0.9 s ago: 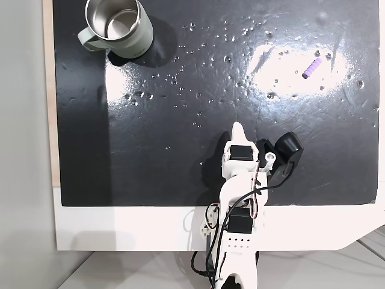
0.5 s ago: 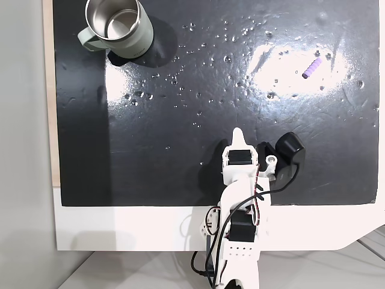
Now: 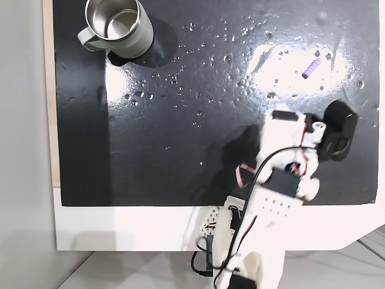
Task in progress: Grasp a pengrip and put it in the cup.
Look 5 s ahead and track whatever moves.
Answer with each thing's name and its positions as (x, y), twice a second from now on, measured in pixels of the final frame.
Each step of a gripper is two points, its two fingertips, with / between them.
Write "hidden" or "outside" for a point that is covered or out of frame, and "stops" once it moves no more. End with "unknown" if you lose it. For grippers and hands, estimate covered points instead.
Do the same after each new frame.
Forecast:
purple pen grip: (312, 68) (312, 68) (312, 68) (312, 68) (311, 68) (309, 69) (308, 70) (307, 71) (306, 73) (303, 73) hidden
gripper: (282, 106)/(282, 106) (318, 92)/(318, 92) (336, 83)/(337, 83) (339, 76)/(339, 76) (342, 63)/(342, 63) (317, 64)/(317, 64) (311, 74)/(308, 58) (307, 79)/(302, 62) (306, 81)/(306, 80) (301, 69)/(301, 68) (257, 15)/(257, 14)

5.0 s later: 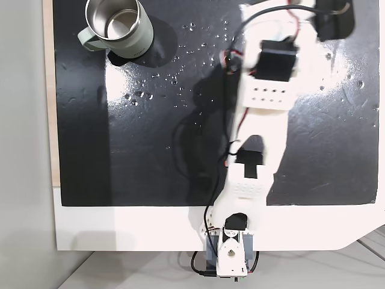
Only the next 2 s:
gripper: (257, 15)/(257, 14) outside outside (104, 7)/(104, 6) (98, 12)/outside

